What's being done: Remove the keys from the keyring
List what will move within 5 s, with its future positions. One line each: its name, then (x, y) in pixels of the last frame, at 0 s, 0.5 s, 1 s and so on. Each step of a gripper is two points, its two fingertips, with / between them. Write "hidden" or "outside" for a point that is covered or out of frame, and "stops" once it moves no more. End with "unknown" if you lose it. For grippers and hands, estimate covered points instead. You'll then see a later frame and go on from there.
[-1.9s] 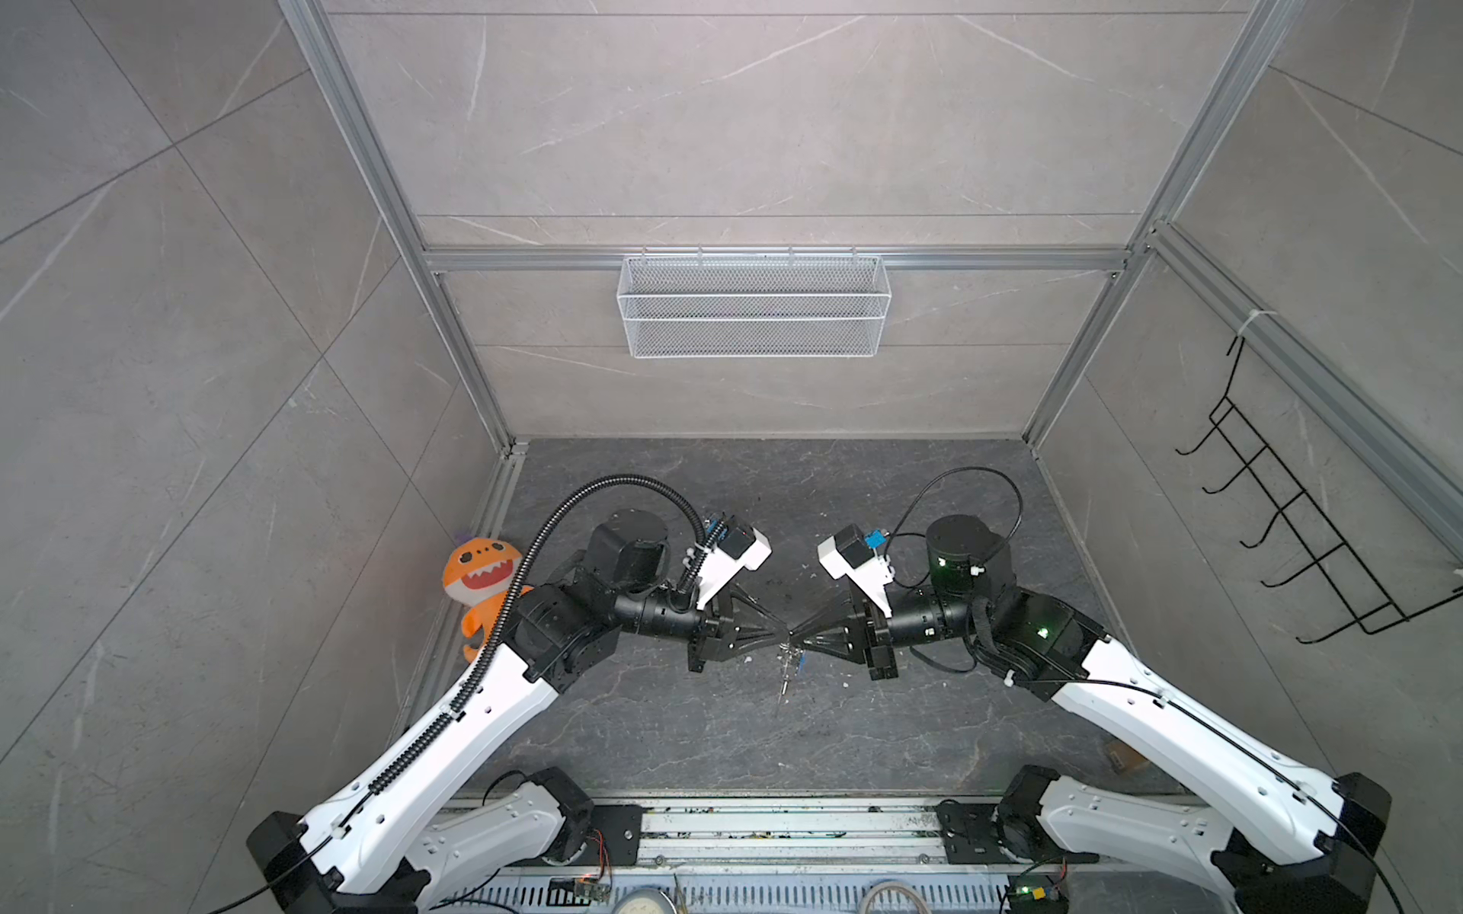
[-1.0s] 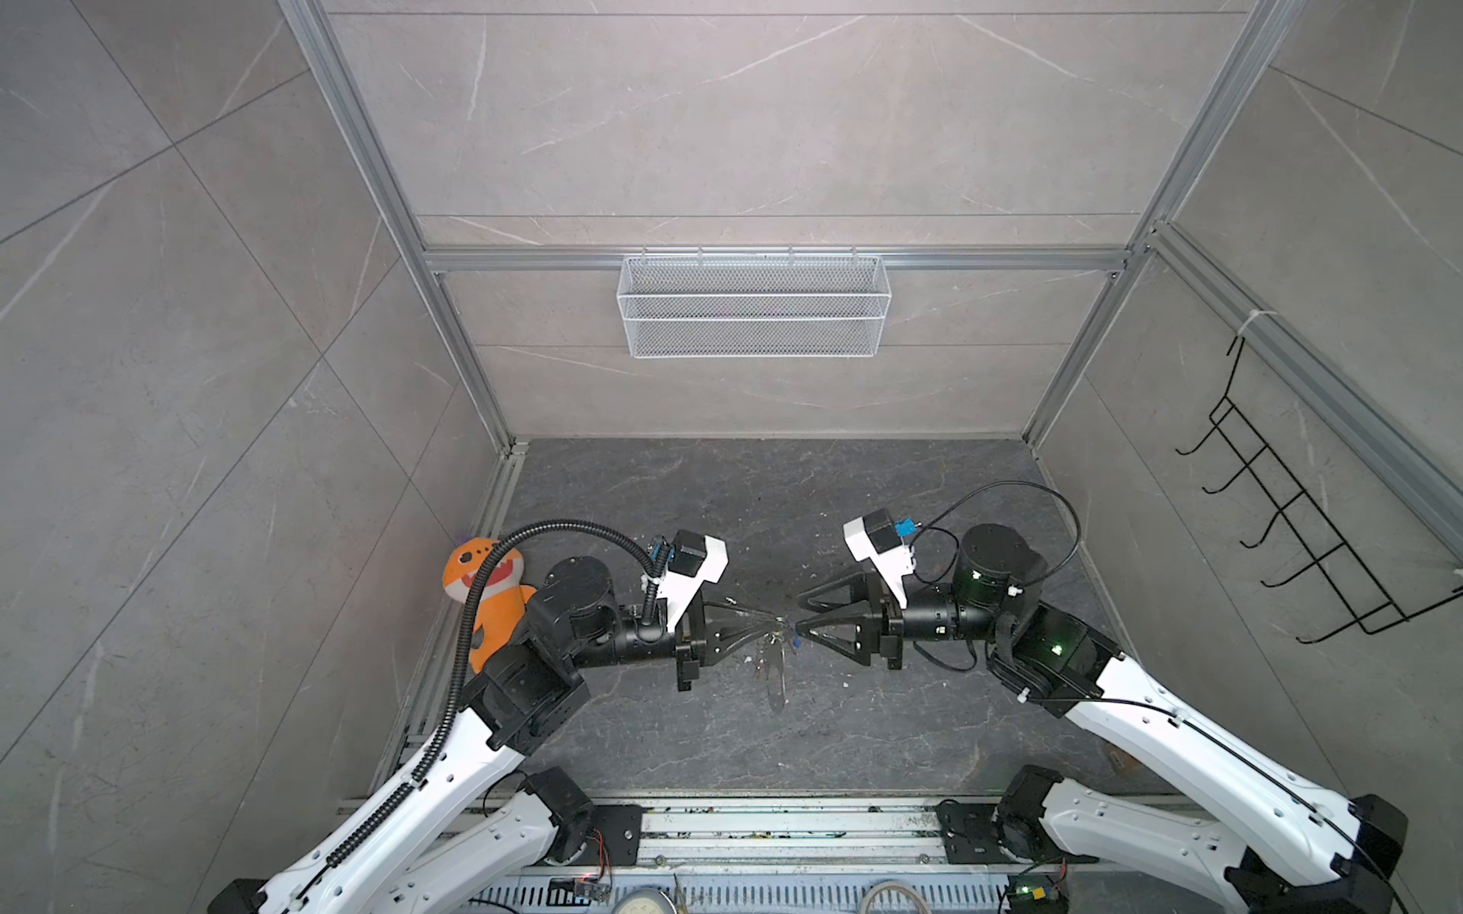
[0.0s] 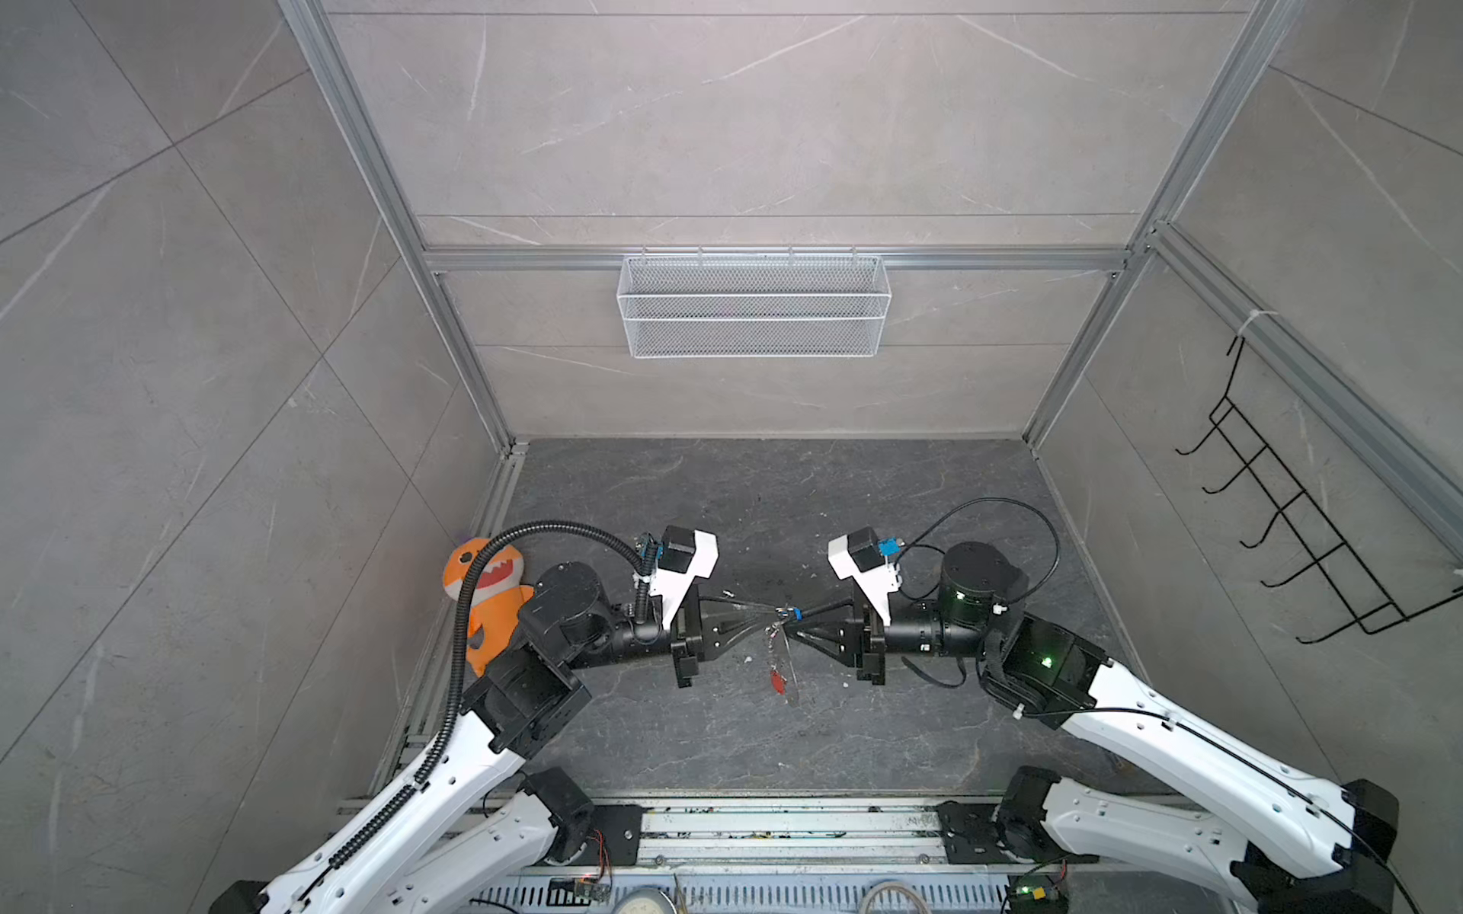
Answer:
metal keyring plate: (784, 660) (770, 663) (765, 667) (770, 669) (773, 673) (765, 680) (771, 690) (782, 701) (782, 699) (780, 713) (768, 698)
key with red tag: (777, 679) (739, 686) (727, 705) (747, 698) (762, 697) hidden hidden (774, 728) (782, 722) (772, 705) (749, 696)
robot's left gripper: (771, 612)/(772, 613) (768, 605)/(768, 605) (769, 611)/(769, 612) (771, 628)/(771, 629) (772, 630)/(772, 631) (770, 631)/(770, 632) (760, 616)/(765, 644) (773, 632)/(779, 651) (776, 648)/(780, 663) (783, 658)/(783, 659) (769, 652)/(769, 653)
robot's right gripper: (784, 629)/(785, 624) (781, 634)/(781, 634) (775, 648)/(779, 632) (798, 641)/(803, 612) (782, 638)/(784, 623) (776, 640)/(777, 637) (782, 654)/(782, 654) (787, 667)/(787, 667) (783, 668)/(783, 668) (781, 668)/(781, 668) (788, 659)/(794, 630)

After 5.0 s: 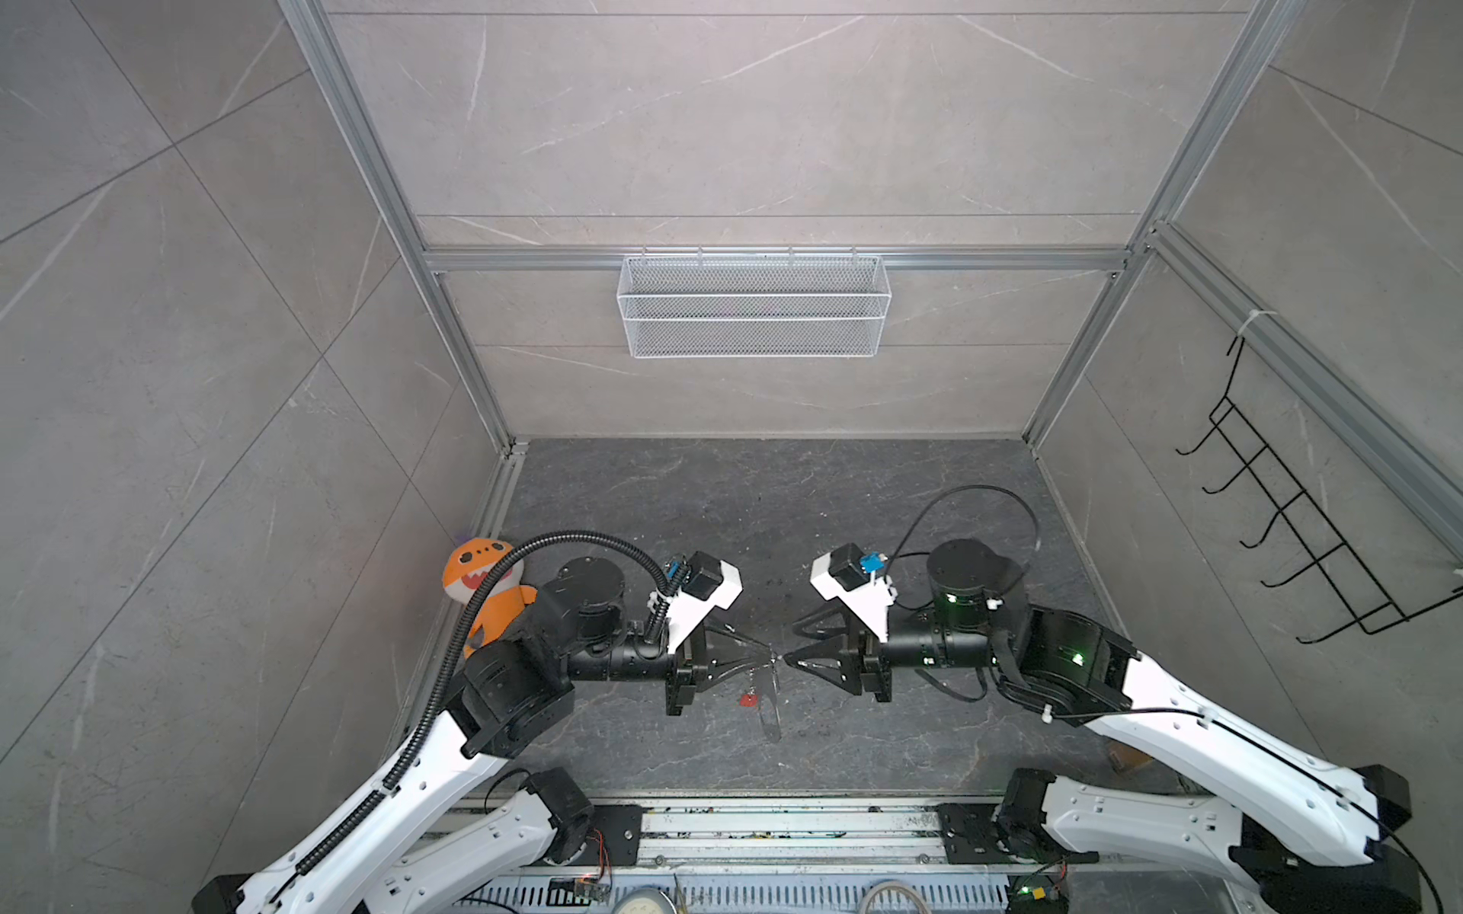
metal keyring plate: (768, 699) (774, 685) (769, 681) (770, 683) (762, 682) (756, 660) (739, 655) (733, 652) (729, 643) (731, 641) (730, 630)
key with red tag: (747, 697) (764, 690) (766, 697) hidden (700, 718) (720, 720) hidden (716, 701) (709, 668) hidden hidden
key with blue tag: hidden hidden hidden hidden hidden hidden (815, 603) (827, 638) stops
robot's left gripper: (769, 653)/(769, 653) (772, 643)/(772, 644) (772, 634)/(772, 635) (768, 622)/(769, 622) (765, 609)/(765, 610) (739, 620)/(739, 621) (716, 611)/(716, 612) (714, 609)/(715, 609) (717, 610)/(717, 610) (715, 606)/(715, 607) (710, 588)/(710, 588)
robot's right gripper: (785, 659)/(790, 631) (787, 667)/(791, 633) (775, 657)/(778, 636) (770, 650)/(770, 650) (745, 675)/(745, 675) (779, 636)/(779, 636) (828, 610)/(828, 610) (834, 653)/(834, 653) (834, 646)/(857, 648) (848, 613)/(873, 614) (820, 612)/(835, 604)

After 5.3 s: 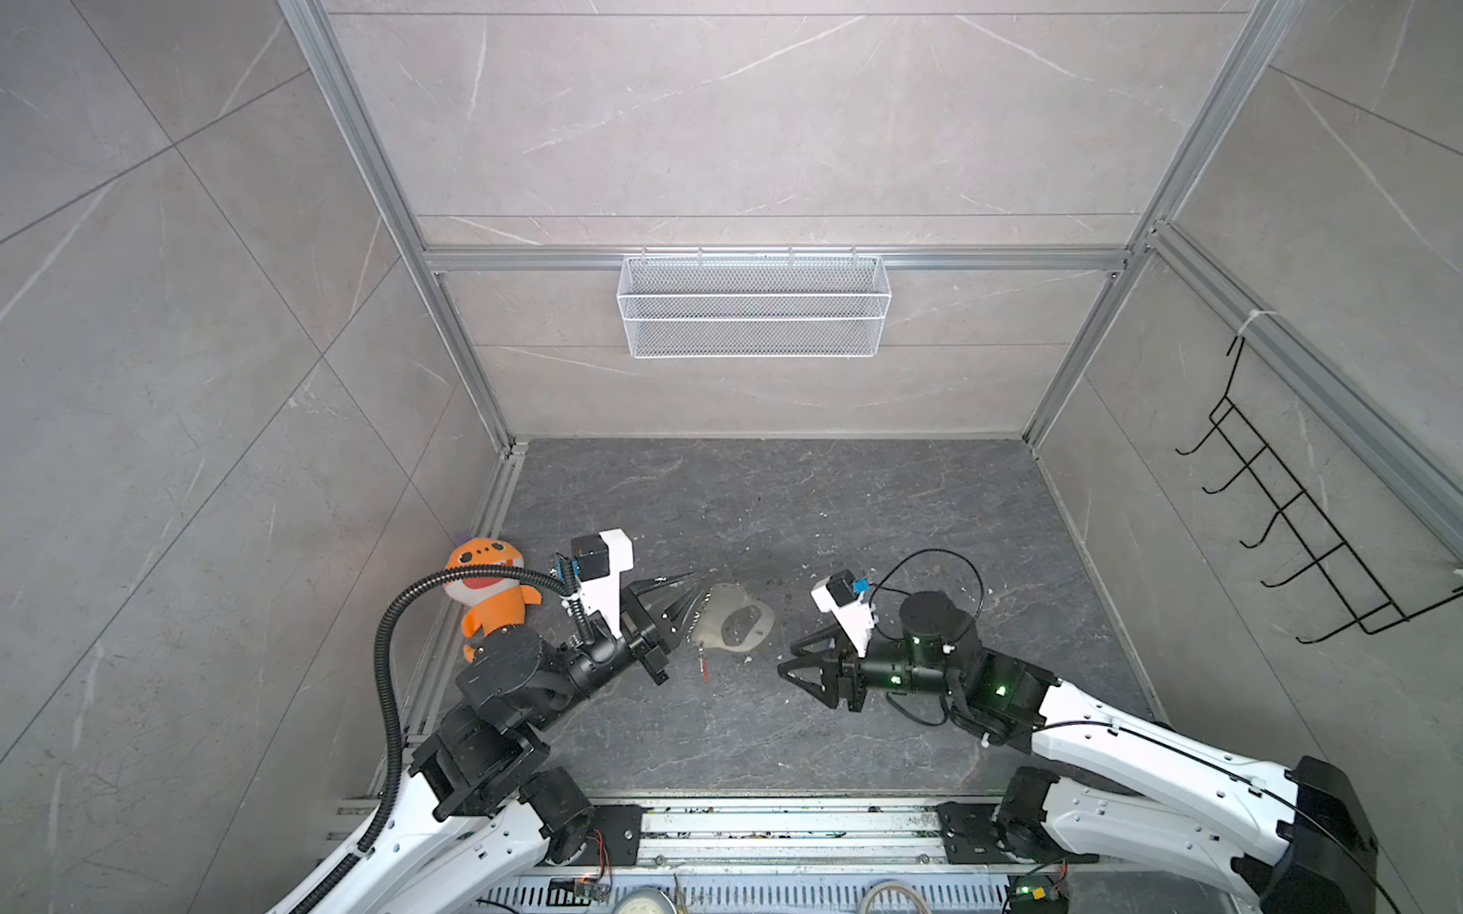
metal keyring plate: (729, 617) (748, 643) (765, 674) (779, 703) (777, 710) (764, 699) (767, 678) (772, 663) (773, 673) (763, 709) (758, 722)
key with red tag: (702, 665) (730, 682) (763, 700) (764, 727) (731, 752) hidden (767, 708) (804, 704) stops
robot's left gripper: (706, 572)/(706, 572) (722, 564)/(722, 564) (755, 644)/(755, 644) (761, 663)/(761, 663) (762, 665)/(761, 666) (761, 660)/(761, 661) (729, 616)/(733, 635) (711, 596)/(732, 611) (752, 630)/(763, 651) (780, 652)/(783, 669) (788, 668)/(789, 679)
robot's right gripper: (779, 669)/(790, 650) (765, 664)/(779, 643) (768, 686)/(777, 658) (759, 727)/(762, 686) (731, 733)/(731, 687) (719, 714)/(719, 705) (751, 685)/(752, 684) (794, 683)/(794, 683) stops

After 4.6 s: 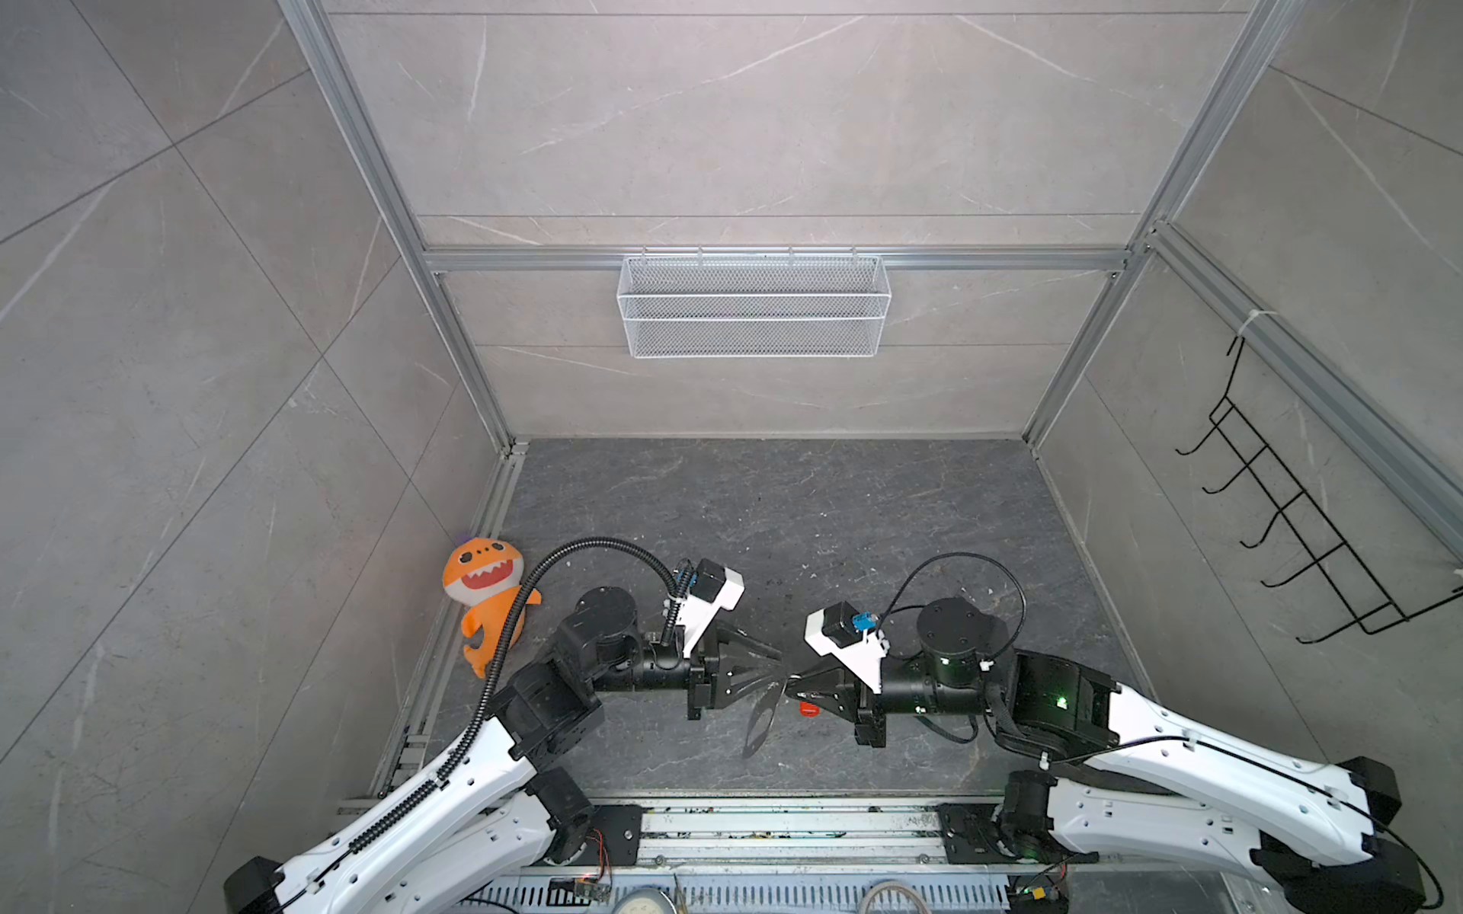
metal keyring plate: (761, 717) (757, 723) (755, 723) (754, 715) (759, 715) (777, 711) (791, 685) (759, 649) (765, 652) (771, 667) (774, 676)
key with red tag: (807, 708) (805, 708) (805, 710) (809, 708) (809, 708) (779, 697) (789, 670) (766, 633) hidden (770, 642) (779, 660)
robot's left gripper: (782, 656)/(785, 669) (791, 670)/(791, 679) (798, 673)/(799, 680) (796, 673)/(798, 681) (798, 672)/(798, 673) (769, 653)/(769, 653) (771, 634)/(771, 634) (755, 600)/(755, 600) (754, 594)/(754, 594) (760, 622)/(760, 622) (766, 629)/(766, 630)
robot's right gripper: (786, 688)/(786, 688) (786, 687)/(786, 686) (785, 689)/(785, 688) (787, 687)/(787, 687) (787, 687)/(787, 685) (801, 688)/(808, 655) (805, 656)/(819, 627) (803, 643)/(819, 619) (795, 642)/(810, 620) (787, 647)/(799, 621) (774, 648)/(775, 626)

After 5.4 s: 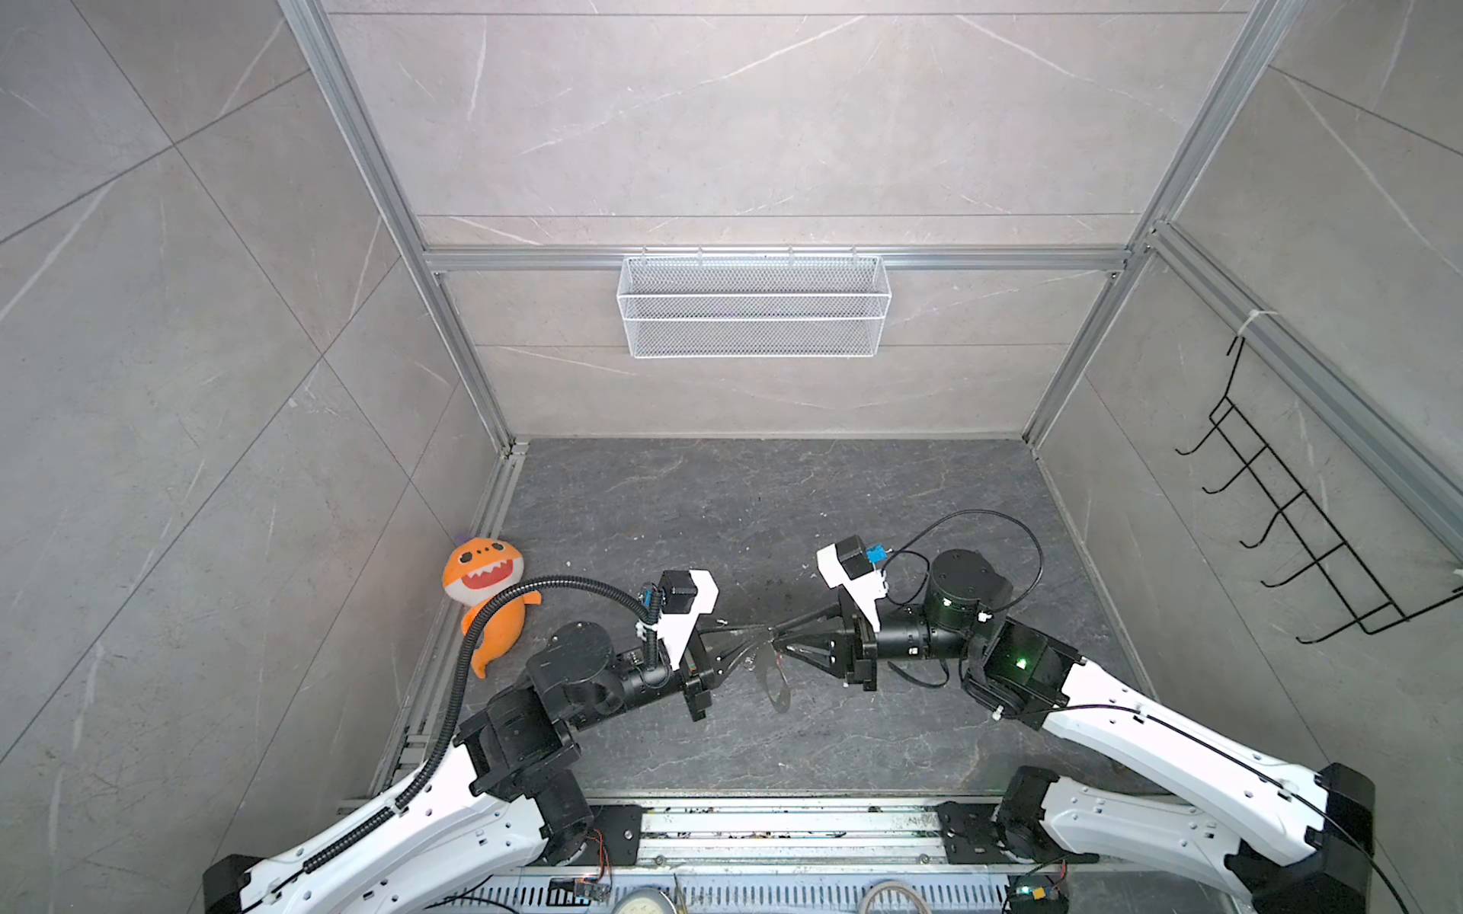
metal keyring plate: (770, 674) (783, 672) (791, 694) (795, 712) (807, 708) (786, 674) (784, 654) (788, 648) (791, 648) (793, 651) (795, 668)
key with red tag: hidden (798, 660) (806, 677) hidden (807, 699) (791, 651) (798, 631) (799, 631) (800, 631) hidden (802, 654)
robot's left gripper: (766, 628)/(766, 629) (763, 626)/(770, 640) (781, 642)/(789, 665) (796, 654)/(804, 675) (804, 666)/(804, 667) (781, 633)/(782, 634) (777, 602)/(777, 602) (781, 597)/(781, 598) (783, 599)/(783, 599) (772, 596)/(780, 616) (766, 611)/(777, 641)
robot's right gripper: (774, 644)/(774, 634) (781, 638)/(781, 638) (810, 656)/(810, 656) (812, 666)/(812, 666) (809, 671)/(809, 671) (812, 654)/(815, 629) (794, 613)/(801, 593) (798, 606)/(804, 585) (794, 601)/(796, 591) (799, 605)/(799, 605) (803, 618)/(803, 618)

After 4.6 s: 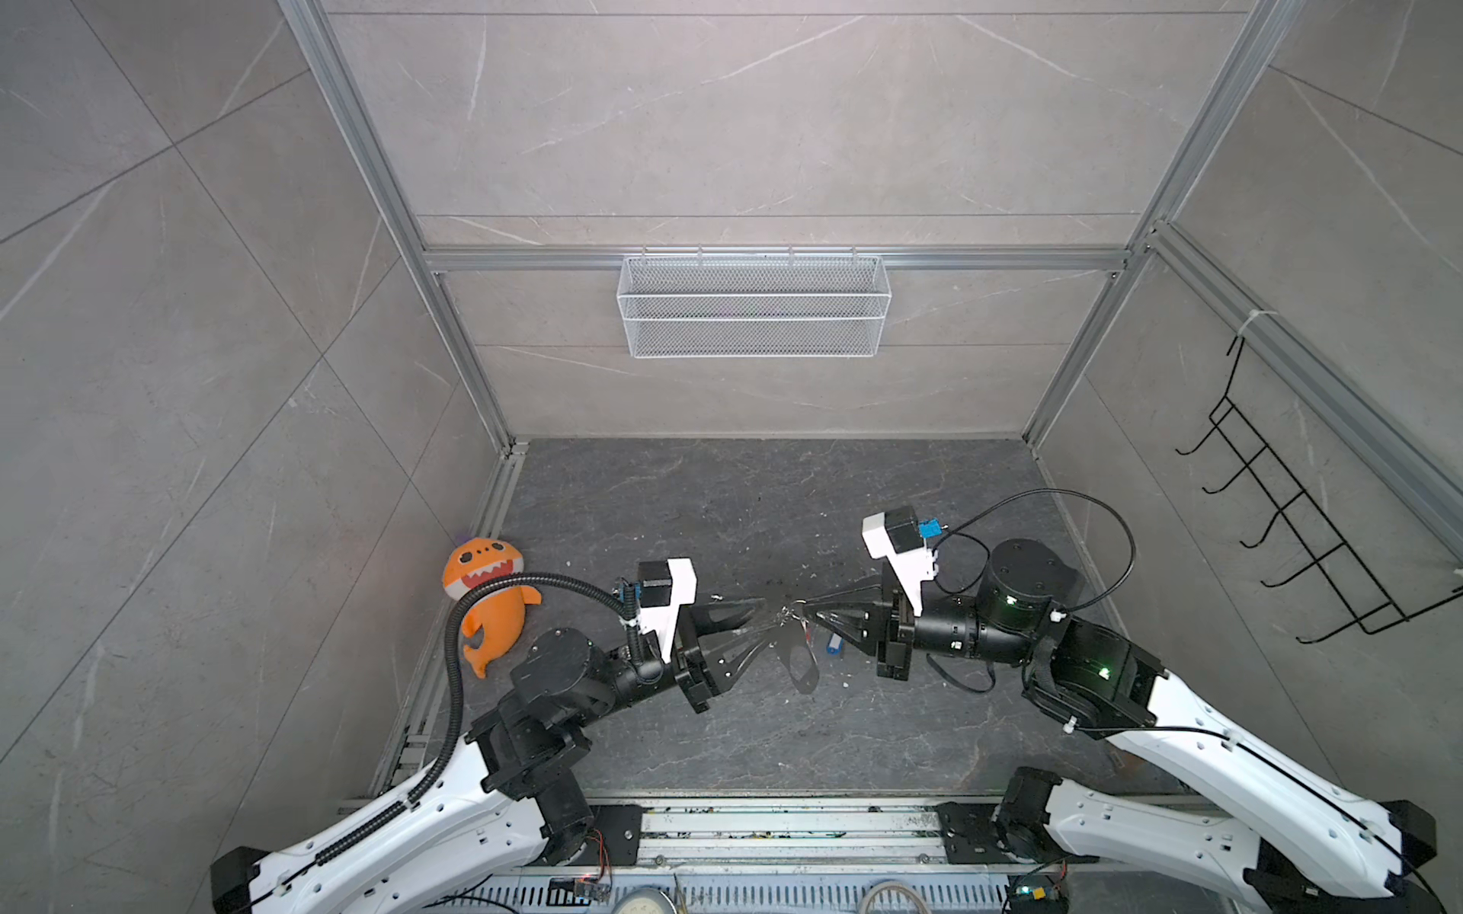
metal keyring plate: (793, 651) (795, 672) (798, 701) (809, 713) (814, 719) (807, 701) (806, 660) (816, 635) (809, 627) (801, 628) (795, 634)
key with red tag: hidden (802, 654) hidden hidden (818, 699) (811, 680) hidden hidden hidden hidden hidden
robot's left gripper: (761, 599)/(772, 624) (781, 619)/(790, 647) (797, 657)/(801, 675) (803, 661)/(806, 675) (807, 673)/(807, 674) (803, 655)/(803, 656) (780, 607)/(781, 607) (786, 593)/(786, 593) (781, 581)/(781, 581) (782, 584)/(782, 584) (780, 595)/(780, 595)
robot's right gripper: (804, 608)/(804, 608) (802, 629)/(802, 629) (813, 660)/(813, 660) (808, 670)/(808, 670) (811, 671)/(811, 671) (807, 674)/(808, 649) (826, 623)/(836, 597) (817, 607)/(829, 585) (816, 602)/(829, 580) (795, 609)/(806, 584) (801, 602)/(805, 583)

